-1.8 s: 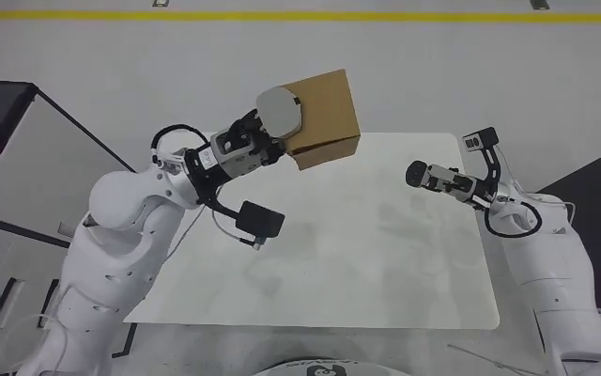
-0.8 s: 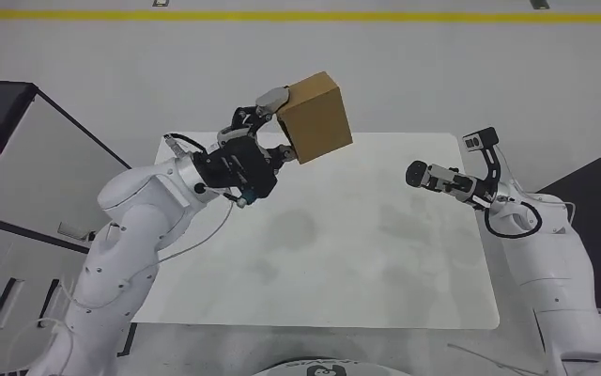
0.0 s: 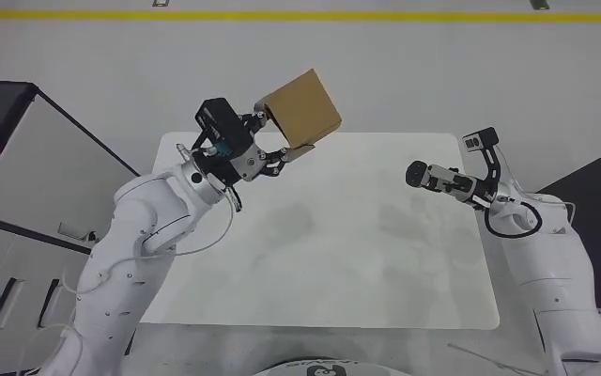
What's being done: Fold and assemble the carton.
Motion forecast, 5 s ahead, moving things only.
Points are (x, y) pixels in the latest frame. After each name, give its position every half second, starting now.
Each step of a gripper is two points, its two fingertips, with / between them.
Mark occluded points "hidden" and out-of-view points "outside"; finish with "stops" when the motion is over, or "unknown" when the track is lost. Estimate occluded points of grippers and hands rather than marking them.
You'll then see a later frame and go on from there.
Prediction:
brown cardboard carton: (300, 110) (304, 111) (309, 113) (313, 117) (315, 120) (316, 118) (316, 117) (315, 117) (304, 109) (293, 97) (277, 80)
robot's left gripper: (280, 98)/(312, 144) (275, 102)/(306, 132) (292, 115)/(315, 139) (302, 122)/(319, 140) (321, 137)/(313, 133) (330, 145)/(299, 123) (332, 148)/(292, 117) (328, 150)/(278, 109) (319, 142)/(267, 101) (317, 136)/(261, 96) (300, 112)/(244, 80)

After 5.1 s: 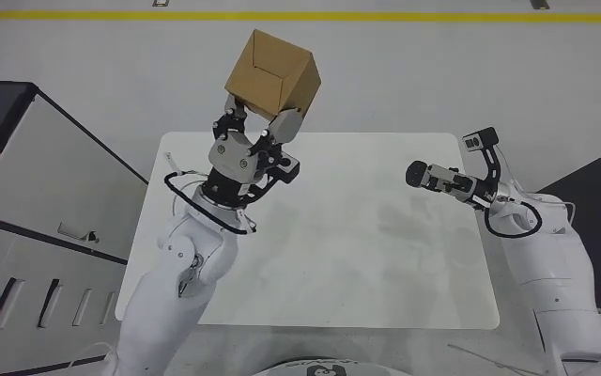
brown cardboard carton: (273, 77) (273, 81) (308, 103) (327, 121) (338, 140) (347, 160) (355, 169) (362, 171) (354, 177) (331, 186) (325, 204)
robot's left gripper: (297, 110)/(244, 80) (294, 107)/(245, 83) (323, 134)/(275, 89) (336, 149)/(298, 101) (328, 162)/(336, 147) (329, 166)/(348, 173) (332, 162)/(350, 193) (342, 164)/(358, 211) (345, 157)/(359, 203) (311, 175)/(319, 218) (312, 189)/(316, 233)

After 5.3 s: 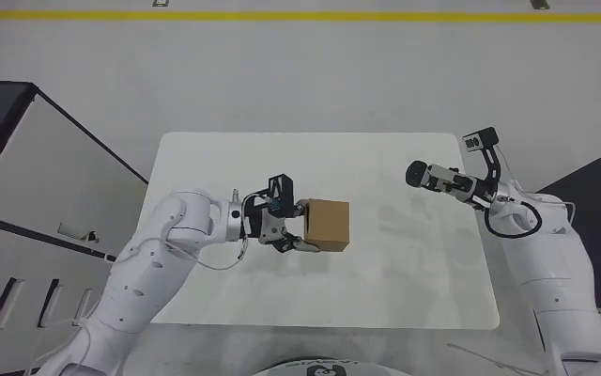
brown cardboard carton: (327, 225) (325, 228) (323, 232) (319, 231) (320, 230) (318, 234) stops
robot's left gripper: (316, 207)/(319, 248) (321, 209)/(323, 250) (314, 215)/(317, 252) (312, 216)/(314, 250) (313, 216)/(314, 249) (310, 217)/(313, 249) (311, 221)/(313, 253) (308, 218)/(312, 248) (309, 219)/(312, 250) (301, 208)/(306, 255) (291, 202)/(296, 250)

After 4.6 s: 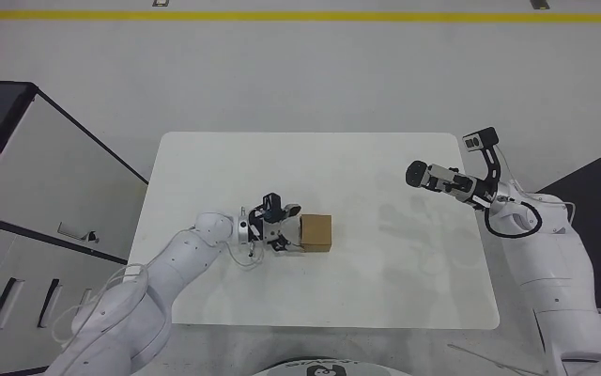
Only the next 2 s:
robot's left gripper: (299, 206)/(304, 253) (290, 201)/(295, 250) (281, 193)/(283, 248) (264, 195)/(266, 254) (264, 195)/(266, 254)

